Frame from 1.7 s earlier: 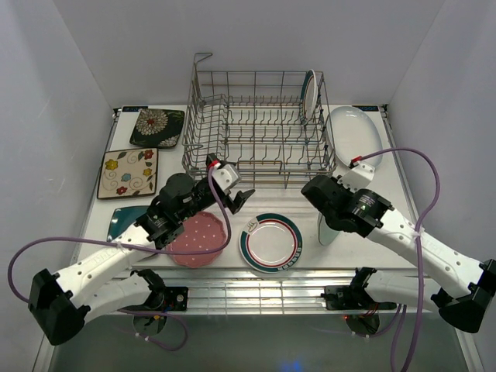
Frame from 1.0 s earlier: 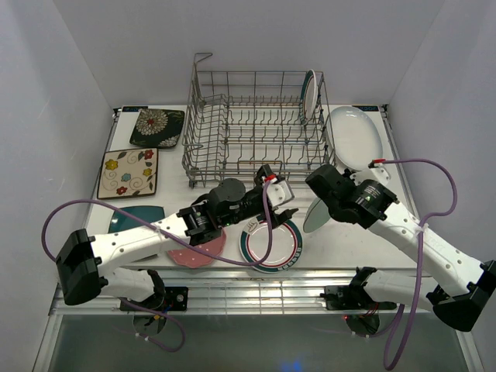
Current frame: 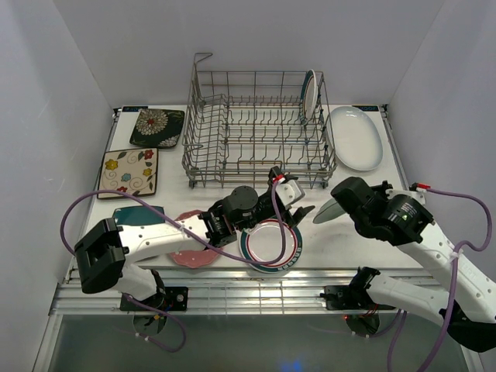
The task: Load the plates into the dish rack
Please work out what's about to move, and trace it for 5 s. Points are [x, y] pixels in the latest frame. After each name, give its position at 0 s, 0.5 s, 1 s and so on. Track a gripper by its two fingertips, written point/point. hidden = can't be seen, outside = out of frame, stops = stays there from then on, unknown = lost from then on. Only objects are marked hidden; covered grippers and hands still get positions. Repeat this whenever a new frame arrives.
pale green plate with flower: [335, 206] [329, 197] [326, 192] [327, 190] [327, 189] [325, 183] [322, 177] [307, 159] [296, 155] [278, 141] [267, 143]
robot's left gripper: [299, 179]/[315, 206] [305, 183]/[320, 210] [310, 190]/[322, 210] [315, 189]/[315, 189] [313, 188]/[313, 188] [311, 183]/[311, 183] [307, 177]/[307, 177] [282, 154]/[282, 154] [274, 147]/[274, 148] [253, 132]/[253, 132] [243, 135]/[243, 136]
robot's right gripper: [354, 190]/[354, 191] [352, 183]/[352, 184] [349, 179]/[349, 179] [349, 177]/[349, 177] [350, 170]/[350, 180] [349, 156]/[350, 180] [351, 158]/[365, 181] [344, 168]/[368, 180] [322, 171]/[350, 170] [315, 173]/[343, 167] [298, 168]/[325, 157]

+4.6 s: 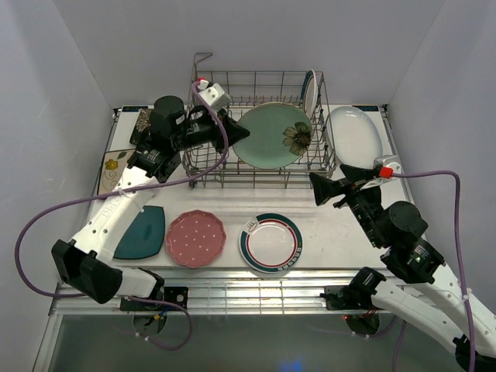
pale green plate with flower: [272, 136] [266, 145] [262, 150] [260, 151] [258, 151] [259, 156] [263, 152] [276, 131] [285, 110] [291, 96] hidden
robot's left gripper: [249, 130]/[250, 131] [241, 135]/[241, 136] [240, 139]/[240, 140] [239, 141]/[239, 142] [237, 140]/[237, 141] [237, 136]/[239, 145] [226, 117]/[237, 138] [187, 105]/[212, 125] [157, 124]/[188, 137] [149, 130]/[181, 139] [148, 136]/[179, 143]
robot's right gripper: [310, 172]/[339, 164] [292, 166]/[319, 153] [283, 162]/[305, 149] [284, 156]/[291, 152] [287, 153]/[287, 153] [288, 156]/[289, 156] [289, 154]/[290, 153] [301, 134]/[302, 134] [302, 114]/[304, 114] [311, 95]/[312, 95] [310, 88]/[311, 88]

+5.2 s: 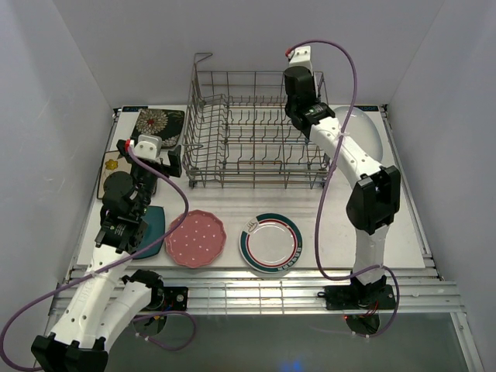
robot's right gripper: [308, 87]/[309, 87] [309, 80]/[310, 80] [310, 84]/[311, 84] [307, 88]/[308, 88] [306, 90]/[307, 90] [303, 93]/[304, 93] [299, 95]/[300, 95] [294, 102]/[295, 101] [299, 103]/[299, 103] [291, 112]/[301, 112] [289, 108]/[313, 109]

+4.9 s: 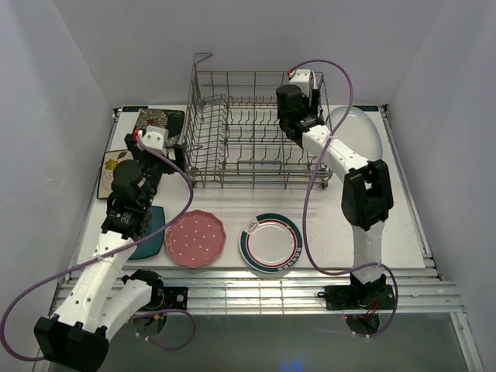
white plate with teal and red rim: [270, 243] [270, 243] [270, 243] [270, 243] [270, 243] [270, 243] [270, 243] [266, 244] [262, 244] [266, 240] [270, 230]
robot's right gripper: [290, 108]/[312, 109] [284, 118]/[309, 118] [288, 134]/[314, 138] [297, 159]/[323, 166] [290, 199]/[313, 200] [282, 225]/[302, 225] [281, 235]/[298, 235] [284, 237]/[293, 238] [285, 235]/[286, 235] [290, 230]/[290, 230] [293, 218]/[293, 218]

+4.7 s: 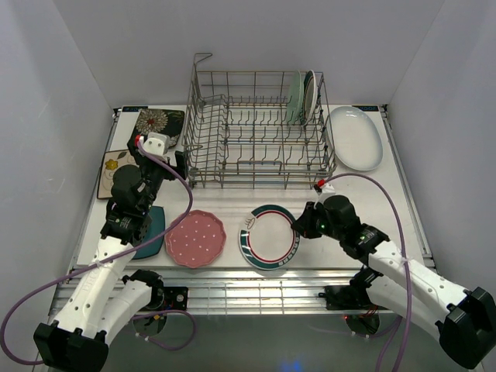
white plate with teal and red rim: [269, 237] [271, 224] [269, 189] [279, 157] [293, 128] [308, 118] [309, 110] [302, 94] [296, 86] [290, 79] [285, 85]
robot's right gripper: [292, 225]/[292, 225] [295, 212]/[295, 212] [295, 183]/[296, 183] [303, 147]/[304, 147] [318, 128]/[319, 128] [332, 118]/[333, 118] [330, 106]/[330, 106] [318, 85]/[319, 85] [308, 76]/[309, 76] [299, 75]/[300, 75] [292, 81]/[293, 81]

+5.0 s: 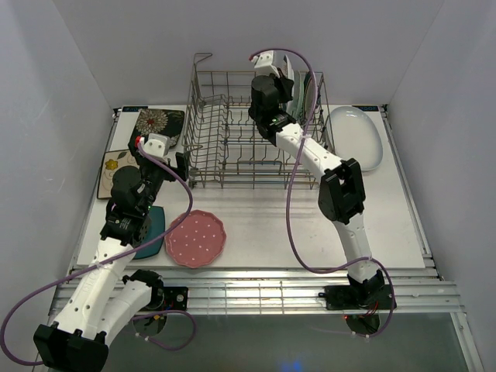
white plate with teal and red rim: [284, 85] [281, 92] [280, 93] [280, 96] stops
robot's left gripper: [159, 142]/[188, 151] [159, 142]/[188, 151] [159, 142]/[188, 151] [159, 142]/[188, 151] [159, 142]/[188, 151] [159, 142]/[188, 151] [159, 142]/[188, 151] [159, 142]/[188, 151] [158, 142]/[187, 150] [153, 143]/[182, 149] [135, 144]/[163, 146]
robot's right gripper: [292, 81]/[292, 81] [288, 88]/[288, 88] [287, 91]/[287, 91] [285, 95]/[286, 95] [284, 99]/[285, 99] [286, 107]/[290, 107] [283, 103]/[295, 103] [273, 102]/[296, 102] [266, 110]/[293, 111] [270, 135]/[297, 136] [267, 157]/[293, 155]

